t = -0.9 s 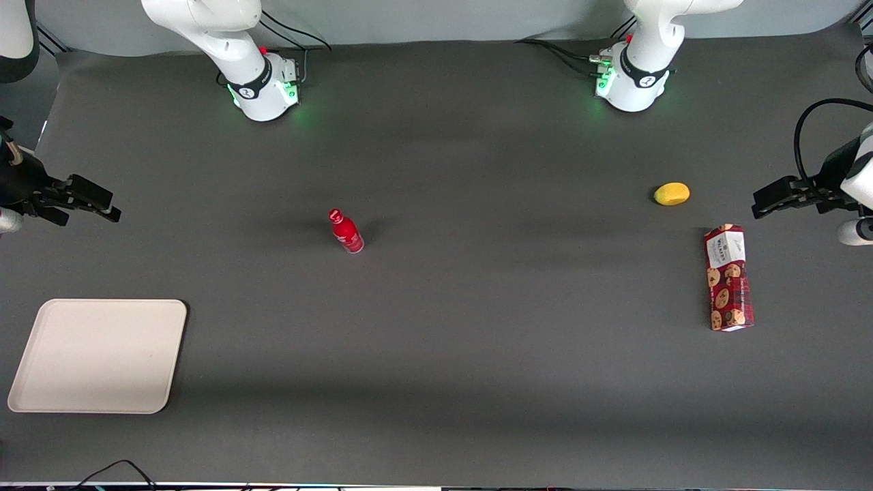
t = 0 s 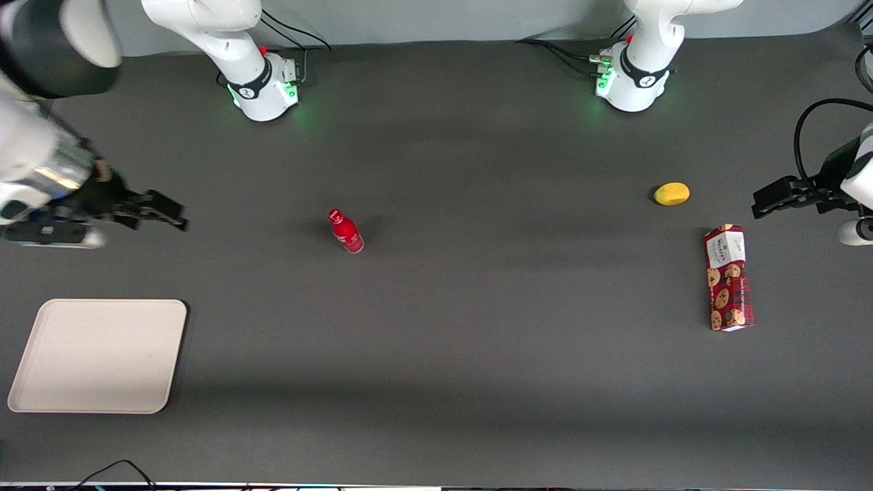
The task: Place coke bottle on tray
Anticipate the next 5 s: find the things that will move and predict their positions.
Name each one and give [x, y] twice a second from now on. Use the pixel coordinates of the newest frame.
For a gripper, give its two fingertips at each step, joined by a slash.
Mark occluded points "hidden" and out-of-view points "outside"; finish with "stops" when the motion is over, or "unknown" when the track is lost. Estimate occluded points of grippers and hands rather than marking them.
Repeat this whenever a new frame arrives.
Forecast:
red coke bottle: [346, 232] [346, 232] [346, 232] [346, 232] [346, 232] [345, 234] [343, 237] [285, 243] [158, 253] [46, 276] [20, 320]
gripper: [142, 226]/[187, 227] [251, 213]/[294, 215] [297, 211]/[337, 213] [309, 216]/[348, 220] [315, 218]/[353, 221] [321, 219]/[354, 222] [332, 222]/[345, 223] [301, 235]/[315, 238] [165, 241]/[182, 244] [2, 257]/[23, 257] outside

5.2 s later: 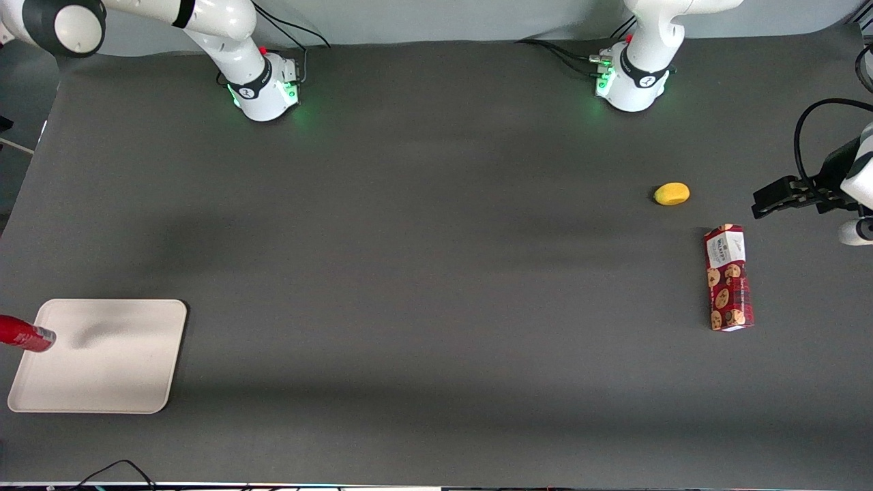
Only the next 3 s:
gripper: outside outside/[4, 334] outside/[2, 331] outside outside outside/[40, 244] [88, 199]/[138, 198]

